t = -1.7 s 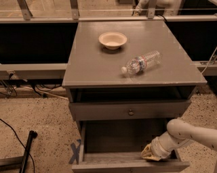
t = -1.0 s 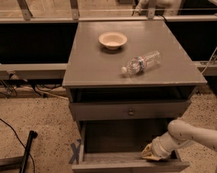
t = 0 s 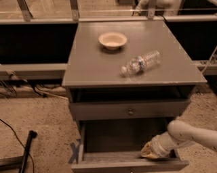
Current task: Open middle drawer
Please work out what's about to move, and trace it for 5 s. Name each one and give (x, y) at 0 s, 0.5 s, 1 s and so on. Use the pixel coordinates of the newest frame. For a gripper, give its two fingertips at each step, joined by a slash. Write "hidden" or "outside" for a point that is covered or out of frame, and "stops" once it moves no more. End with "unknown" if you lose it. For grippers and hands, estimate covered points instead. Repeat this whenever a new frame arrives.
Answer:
gray wooden drawer with knob: (129, 148) (129, 148) (129, 148) (129, 148) (129, 148) (129, 148) (129, 148) (129, 148) (129, 148) (129, 151) (130, 154)
robot gripper: (141, 153)/(142, 156) (138, 152)/(139, 155) (136, 151)/(137, 153) (133, 150)/(134, 153) (131, 151)/(132, 153) (128, 151)/(129, 153) (127, 152)/(128, 154) (126, 153)/(127, 156) (125, 154)/(127, 157) (127, 159)/(129, 161) (129, 162)/(131, 165)

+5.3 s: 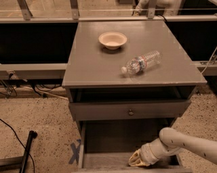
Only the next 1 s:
robot gripper: (129, 163)/(130, 165) (134, 159)/(135, 162) (139, 154)/(141, 157)

